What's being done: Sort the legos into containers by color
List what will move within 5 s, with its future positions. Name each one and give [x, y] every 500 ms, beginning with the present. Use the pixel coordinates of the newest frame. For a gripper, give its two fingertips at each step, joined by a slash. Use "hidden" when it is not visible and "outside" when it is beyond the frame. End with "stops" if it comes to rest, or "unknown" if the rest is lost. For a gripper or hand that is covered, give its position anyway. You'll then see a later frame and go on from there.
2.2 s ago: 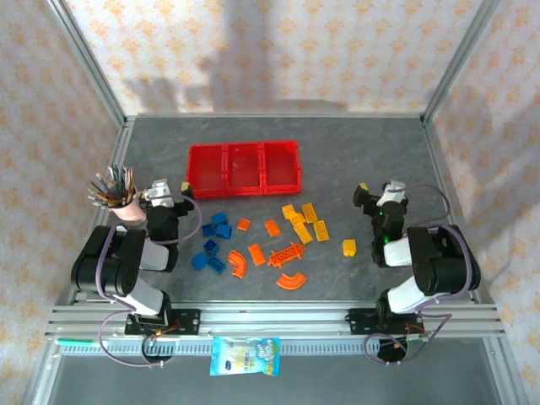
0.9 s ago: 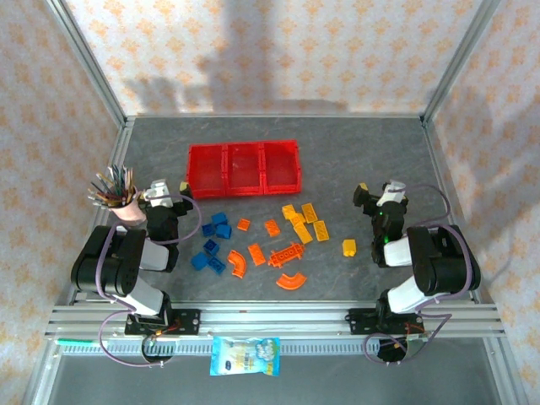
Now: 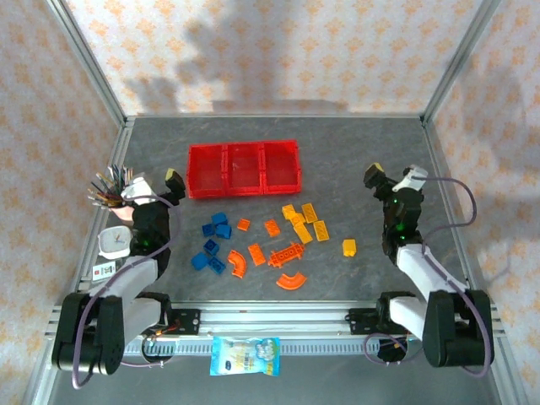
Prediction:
blue lego brick: [219, 219] [219, 219] [219, 219] [219, 219] [219, 219] [222, 220] [226, 219] [225, 207] [221, 181] [216, 155] [216, 163]
robot's left gripper: [140, 182]/[169, 170] [145, 192]/[166, 174] [170, 208]/[193, 192] [198, 217]/[224, 208] [207, 212]/[232, 208] [215, 214]/[233, 212] [221, 214]/[232, 212] [219, 198]/[229, 197] [194, 166]/[203, 162] [198, 155]/[209, 151] [196, 151]/[209, 146]
robot's right gripper: [378, 166]/[404, 177] [363, 180]/[384, 196] [324, 195]/[348, 204] [283, 222]/[309, 223] [276, 220]/[302, 221] [276, 221]/[302, 222] [276, 221]/[302, 222] [271, 209]/[297, 210] [264, 199]/[290, 200] stops

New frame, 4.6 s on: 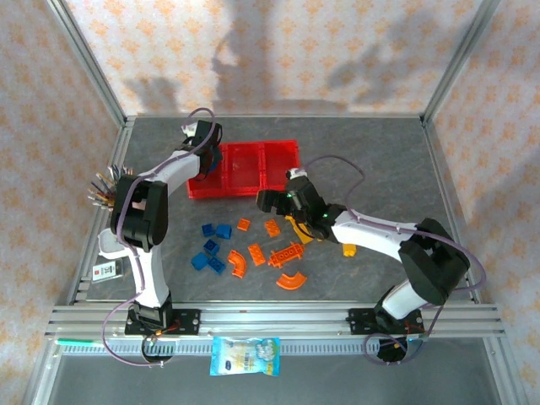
blue lego brick: [224, 231] [224, 231] [224, 231] [224, 231] [224, 232] [224, 232] hidden hidden hidden [216, 154] [202, 169]
robot's left gripper: [197, 156]/[209, 151] [195, 152]/[208, 146] [205, 185]/[220, 181] [211, 216]/[228, 215] [215, 224]/[232, 225] [217, 226]/[232, 227] [217, 222]/[229, 223] [204, 188]/[217, 185] [193, 158]/[205, 154] [197, 155]/[209, 151] [193, 153]/[208, 148]
robot's right gripper: [263, 195]/[289, 197] [262, 196]/[289, 197] [263, 210]/[290, 210] [261, 241]/[287, 237] [260, 240]/[285, 236] [260, 241]/[286, 237] [262, 238]/[287, 235] [256, 219]/[282, 217] [258, 204]/[285, 204] [252, 193]/[278, 191] [251, 193]/[278, 191]

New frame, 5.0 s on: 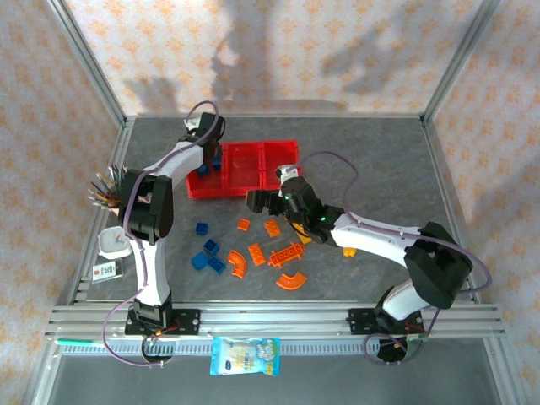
robot's left gripper: [193, 153]/[208, 148] [188, 150]/[205, 143] [190, 186]/[208, 180] [186, 227]/[206, 221] [189, 231]/[209, 226] [193, 225]/[206, 221] [196, 223]/[205, 221] [195, 192]/[204, 189] [199, 171]/[208, 168] [198, 165]/[210, 161] [196, 164]/[210, 159]
robot's right gripper: [251, 193]/[278, 191] [253, 200]/[280, 196] [257, 219]/[284, 212] [247, 235]/[272, 228] [247, 236]/[272, 229] [247, 237]/[272, 230] [245, 235]/[270, 228] [246, 217]/[274, 212] [253, 202]/[281, 200] [252, 201]/[279, 197] [249, 201]/[277, 196]

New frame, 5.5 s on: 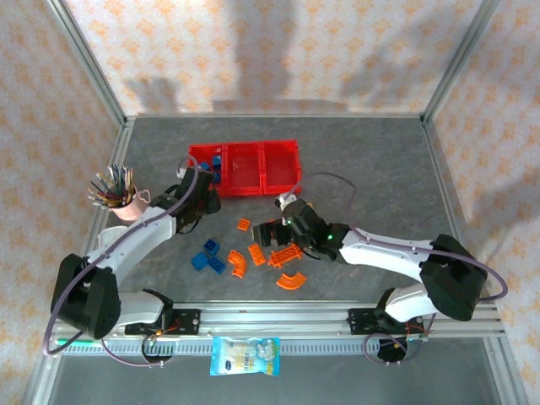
blue lego brick: [211, 247] hidden hidden hidden hidden hidden hidden hidden hidden [202, 180] [202, 180]
robot's left gripper: [197, 202]/[213, 198] [199, 233]/[217, 229] [208, 241]/[225, 239] [209, 245]/[223, 243] [213, 233]/[222, 232] [209, 189]/[218, 187] [202, 169]/[210, 166] [196, 168]/[209, 165] [191, 174]/[205, 168] [195, 226]/[210, 218] [187, 256]/[207, 243]
robot's right gripper: [257, 229]/[283, 221] [254, 242]/[279, 235] [255, 240]/[279, 234] [255, 240]/[280, 234] [255, 236]/[280, 231] [264, 208]/[291, 207] [265, 196]/[291, 196] [260, 189]/[287, 187] [260, 198]/[286, 195] [261, 238]/[284, 230] [254, 239]/[278, 231]

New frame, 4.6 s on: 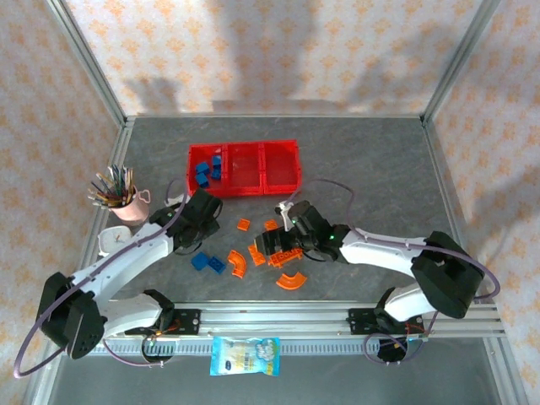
blue lego brick: [199, 261] [199, 261] [201, 261] hidden hidden hidden hidden [208, 158] stops
robot's left gripper: [193, 233]/[209, 223] [187, 258]/[207, 245] [192, 264]/[209, 253] [193, 257]/[205, 250] [190, 218]/[202, 210] [193, 178]/[205, 172] [196, 158]/[208, 152] [197, 154]/[211, 147] [196, 177]/[213, 170] [208, 225]/[226, 218] [205, 266]/[223, 256]
robot's right gripper: [258, 241]/[281, 232] [254, 239]/[277, 231] [248, 233]/[272, 227] [245, 228]/[271, 223] [245, 210]/[271, 206] [253, 192]/[279, 192] [252, 185]/[279, 185] [253, 185]/[280, 184] [259, 193]/[286, 192] [257, 236]/[282, 229] [259, 246]/[282, 237]

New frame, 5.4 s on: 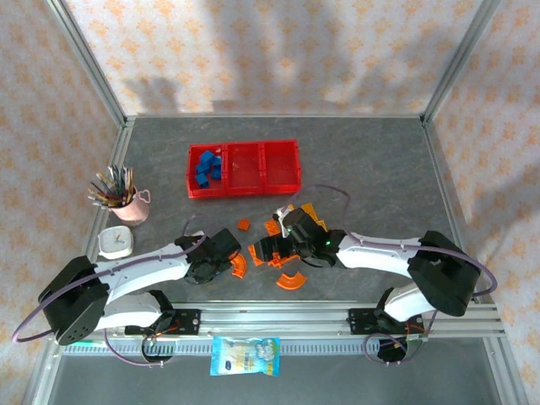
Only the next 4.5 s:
blue lego brick: [217, 265] [219, 266] hidden hidden hidden hidden [213, 182] stops
robot's left gripper: [205, 271]/[221, 262] [210, 265]/[220, 260] [207, 232]/[217, 226] [197, 183]/[205, 178] [199, 159]/[210, 153] [197, 155]/[212, 147] [212, 182]/[229, 175] [230, 210]/[249, 206] [232, 221]/[251, 219] [239, 224]/[254, 224]
robot's right gripper: [257, 247]/[281, 238] [254, 243]/[278, 233] [254, 223]/[278, 217] [260, 200]/[287, 197] [259, 194]/[285, 192] [259, 193]/[285, 191] [264, 201]/[291, 198] [277, 221]/[303, 220] stops

